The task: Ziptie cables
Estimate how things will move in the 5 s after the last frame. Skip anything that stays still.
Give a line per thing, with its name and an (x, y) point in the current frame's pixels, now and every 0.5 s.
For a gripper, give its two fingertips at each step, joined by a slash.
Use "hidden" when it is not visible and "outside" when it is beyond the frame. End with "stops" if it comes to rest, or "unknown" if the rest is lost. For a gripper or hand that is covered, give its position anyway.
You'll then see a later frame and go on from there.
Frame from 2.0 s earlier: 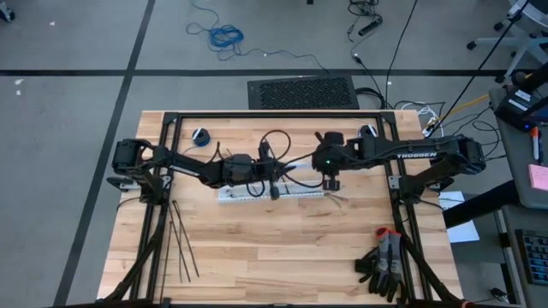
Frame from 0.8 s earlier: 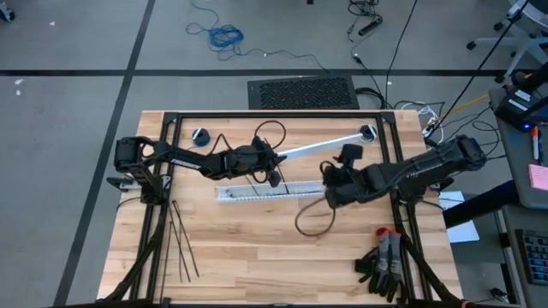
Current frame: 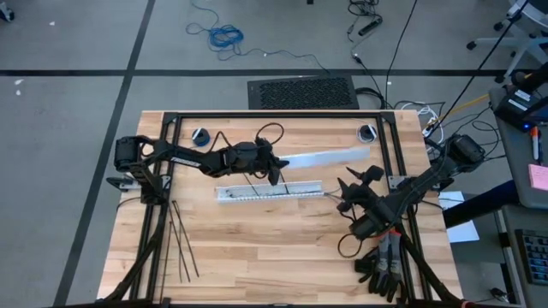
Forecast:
white plastic duct cover: (324, 157) (322, 167) (321, 174) (323, 174) (325, 172) (335, 169) (350, 163) (363, 168) stops
white slotted wire duct with zip-tied cables: (270, 191) (270, 191) (270, 191) (270, 191) (270, 191) (270, 191) (270, 191) (271, 192) (273, 192) (257, 194) (241, 196)
robot's left gripper: (289, 162)/(289, 162) (290, 172)/(290, 172) (290, 171)/(290, 171) (291, 169)/(291, 169) (291, 168)/(291, 168) (278, 160)/(278, 165) (286, 195)/(284, 204) (291, 182)/(290, 199) (300, 179)/(300, 196) (286, 184)/(286, 199) (263, 166)/(264, 183)
robot's right gripper: (339, 177)/(347, 168) (323, 183)/(330, 170) (316, 183)/(325, 164) (318, 179)/(326, 161) (320, 176)/(324, 166) (325, 172)/(329, 161) (341, 172)/(342, 159) (352, 173)/(352, 161) stops

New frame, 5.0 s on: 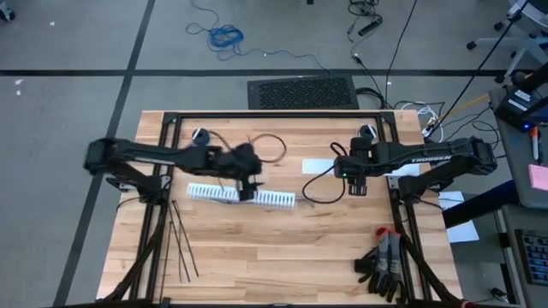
white plastic duct cover: (360, 168) (358, 168) (356, 168) (355, 167) (355, 167) (353, 170) (350, 174) (347, 178) (344, 181) (346, 178) (342, 170)
white slotted wire duct with zip-tied cables: (241, 196) (241, 196) (241, 196) (241, 197) (245, 202) (251, 191) (250, 186) (248, 183) (246, 181) (249, 177) (248, 174)
robot's left gripper: (263, 166)/(264, 183) (252, 177)/(254, 196) (248, 192)/(250, 209) (246, 188)/(248, 201) (252, 195)/(252, 199) (250, 182)/(250, 184) (245, 177)/(246, 183) (263, 182)/(263, 189) (275, 181)/(272, 197) (281, 171)/(278, 187) (271, 155)/(272, 171)
robot's right gripper: (350, 174)/(351, 162) (349, 174)/(350, 162) (344, 173)/(345, 161) (343, 173)/(344, 161) (343, 173)/(344, 161) (342, 177)/(343, 165) (339, 181)/(339, 169) (340, 176)/(341, 164) (340, 194)/(340, 181) (339, 186)/(341, 174) (339, 173)/(344, 161)

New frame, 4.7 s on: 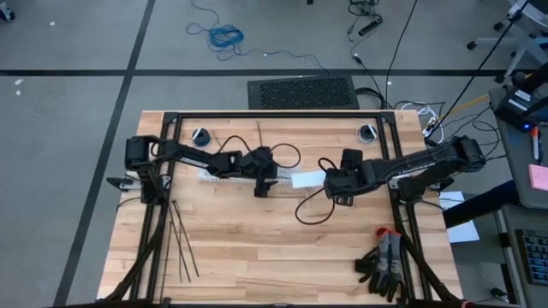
white plastic duct cover: (346, 175) (340, 166) (344, 163) (346, 165) (345, 169) (345, 171) (347, 170) (349, 169) stops
robot's left gripper: (279, 165)/(277, 181) (272, 158)/(272, 174) (264, 167)/(261, 182) (267, 168)/(264, 183) (268, 171)/(265, 186) (268, 171)/(266, 186) (277, 161)/(276, 177) (290, 162)/(290, 178) (292, 153)/(294, 170) (289, 159)/(291, 178) (289, 157)/(290, 176)
robot's right gripper: (338, 186)/(341, 173) (328, 168)/(333, 158) (338, 168)/(338, 157) (337, 175)/(336, 165) (336, 178)/(336, 167) (337, 179)/(336, 168) (337, 179)/(337, 168) (338, 176)/(338, 165) (343, 176)/(342, 165) stops

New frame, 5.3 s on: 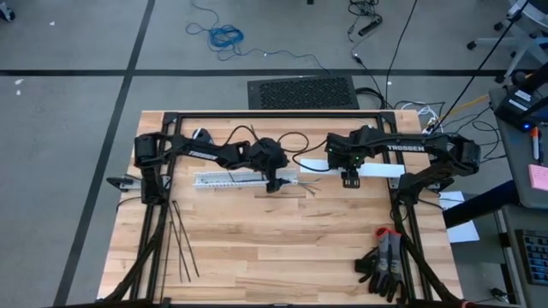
white plastic duct cover: (353, 169) (352, 168) (349, 169) (345, 171) (342, 169) (341, 172) stops
robot's left gripper: (289, 163)/(289, 182) (285, 164)/(287, 183) (284, 170)/(284, 185) stops
robot's right gripper: (344, 176)/(344, 165) (343, 176)/(343, 165) (339, 179)/(338, 169) (337, 179)/(336, 169) (333, 176)/(333, 166) (335, 182)/(334, 172) (334, 183)/(334, 173) (334, 184)/(334, 171) (333, 184)/(332, 169) (314, 185)/(312, 170) (311, 183)/(309, 168)

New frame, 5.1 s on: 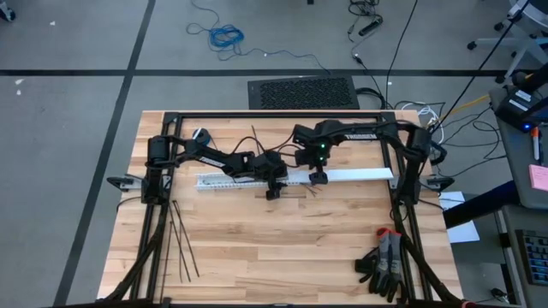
white plastic duct cover: (340, 175) (340, 175) (342, 175) (342, 171) (341, 171) (340, 172) (340, 172) (340, 172) (337, 172) (333, 168) (331, 166)
robot's left gripper: (284, 174)/(284, 186) (284, 174)/(284, 186) (284, 174)/(284, 186) (284, 174)/(284, 186) (283, 174)/(284, 186) (283, 174)/(284, 186) (283, 174)/(284, 186) (283, 174)/(284, 186) (284, 174)/(285, 186) (278, 171)/(278, 185) (261, 176)/(262, 189)
robot's right gripper: (311, 184)/(309, 170) (312, 186)/(310, 173) (314, 183)/(313, 174) (315, 179)/(313, 168) (314, 181)/(313, 170) (314, 185)/(312, 167) (310, 179)/(310, 160) (297, 176)/(297, 175) (293, 177)/(293, 177) stops

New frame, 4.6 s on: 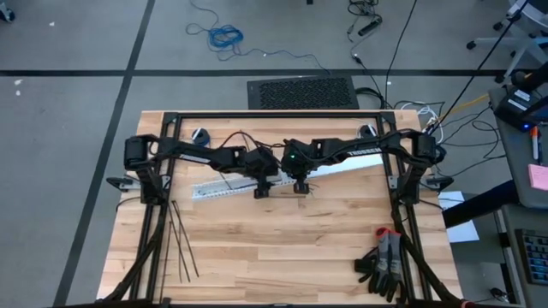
robot's left gripper: (275, 171)/(275, 185) (261, 176)/(262, 189) (262, 175)/(264, 187) (264, 174)/(265, 185) (263, 175)/(264, 186) (263, 175)/(264, 186) (269, 172)/(269, 186) (276, 173)/(278, 187) (274, 170)/(276, 183) (274, 168)/(274, 182) (276, 164)/(276, 182)

